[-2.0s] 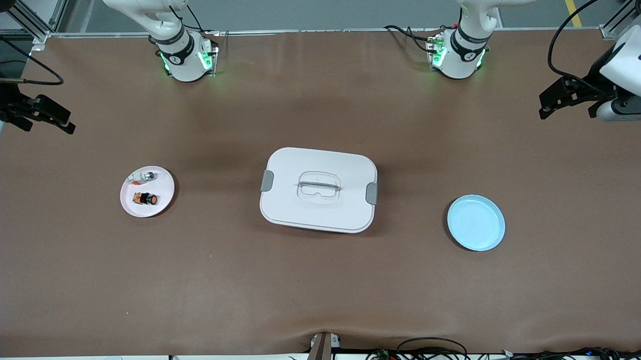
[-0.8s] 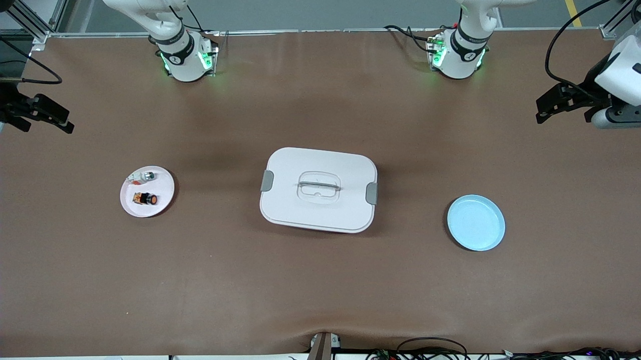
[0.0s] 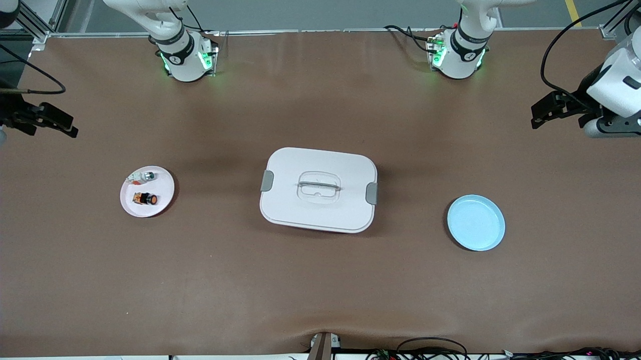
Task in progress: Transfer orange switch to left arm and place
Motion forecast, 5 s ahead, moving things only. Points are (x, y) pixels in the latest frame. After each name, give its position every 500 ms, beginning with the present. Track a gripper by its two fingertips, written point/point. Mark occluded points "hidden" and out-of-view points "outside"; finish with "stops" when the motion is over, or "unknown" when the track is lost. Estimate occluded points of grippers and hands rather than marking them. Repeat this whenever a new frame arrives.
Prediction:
robot's left gripper: (534, 125)/(578, 125) (532, 133)/(575, 132) (530, 140)/(572, 139) (525, 146)/(566, 145) (522, 148)/(563, 148) (520, 149)/(561, 149) (519, 150)/(559, 150) (518, 151)/(558, 151) (516, 151)/(556, 151) (516, 151)/(556, 151) (509, 150)/(549, 151)
robot's right gripper: (37, 132)/(75, 134) (54, 158)/(90, 160) (63, 177)/(97, 179) (83, 192)/(112, 193) (108, 201)/(134, 202) (120, 200)/(144, 201) (128, 197)/(151, 199) (132, 197)/(155, 197) (134, 198)/(154, 197) (135, 199)/(152, 199) (139, 196)/(156, 198)

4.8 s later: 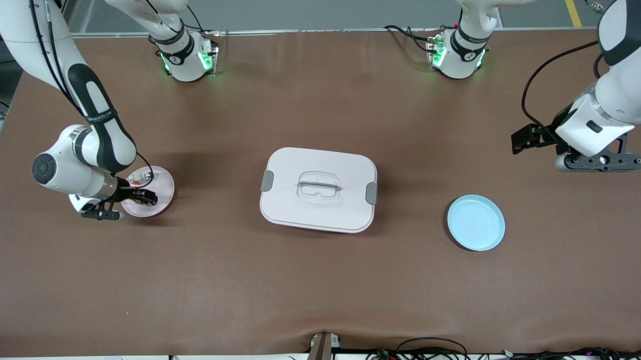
orange and black switch: (147, 199) (156, 197) (185, 193) (214, 188) (239, 182) (256, 176) (266, 176) (278, 178) (289, 179) (294, 181) (298, 187)
robot's left gripper: (515, 151)/(555, 151) (497, 149)/(537, 152) (451, 134)/(489, 143) (404, 115)/(436, 129) (333, 117)/(364, 127) (300, 139)/(325, 146) (291, 158)/(311, 162) (283, 168)/(301, 171) (279, 175)/(296, 178) (283, 179)/(293, 181) (284, 180)/(294, 182)
robot's right gripper: (137, 198)/(154, 199) (144, 193)/(161, 197) (171, 188)/(187, 196) (206, 182)/(221, 193) (235, 176)/(247, 193) (254, 167)/(263, 188) (265, 168)/(272, 191) (279, 169)/(286, 192) (292, 166)/(299, 189) stops

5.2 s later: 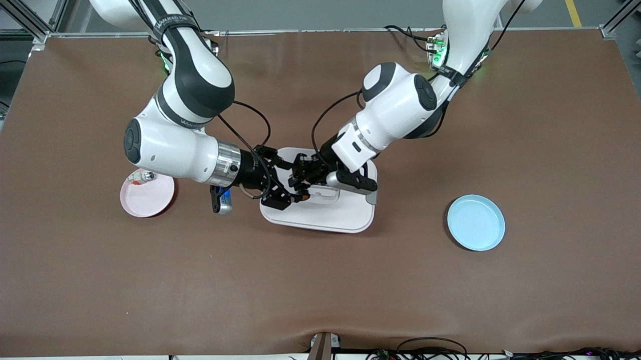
orange and black switch: (302, 191) (337, 204) (393, 205) (424, 212) (455, 219) (487, 226) (482, 224) (478, 223) stops
robot's left gripper: (289, 184)/(299, 186) (327, 197)/(337, 199) (387, 197)/(398, 200) (440, 204)/(451, 211) (482, 210)/(490, 219) (489, 220)/(494, 231) (484, 217)/(487, 227) (481, 215)/(484, 225) (476, 218)/(478, 227) (475, 216)/(477, 231) (496, 217)/(508, 244)
robot's right gripper: (293, 169)/(300, 197) (275, 173)/(287, 201) (225, 182)/(245, 202) (155, 182)/(183, 192) (113, 177)/(146, 178) (90, 171)/(126, 169) (80, 164)/(116, 163) (77, 164)/(113, 163) (74, 162)/(110, 161) (55, 159)/(93, 159) (41, 147)/(80, 148)

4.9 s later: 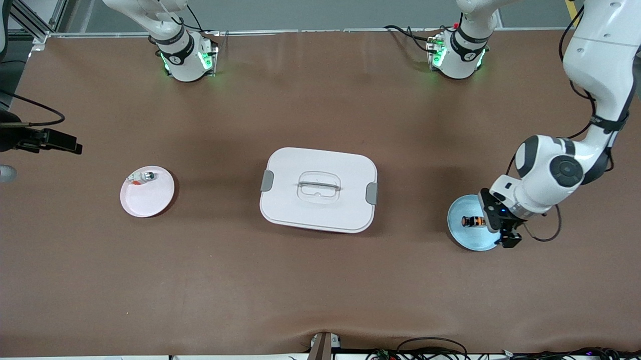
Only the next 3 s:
robot's left gripper: (489, 216)/(498, 242) (517, 211)/(540, 239) (540, 199)/(577, 217) (543, 179)/(582, 180) (546, 156)/(588, 153) (547, 131)/(591, 128) (543, 116)/(587, 113)
robot's right gripper: (41, 149)/(80, 150) (41, 143)/(80, 144) (36, 138)/(75, 139) (31, 135)/(71, 134) (34, 129)/(74, 128) (35, 128)/(75, 127) (37, 125)/(77, 123)

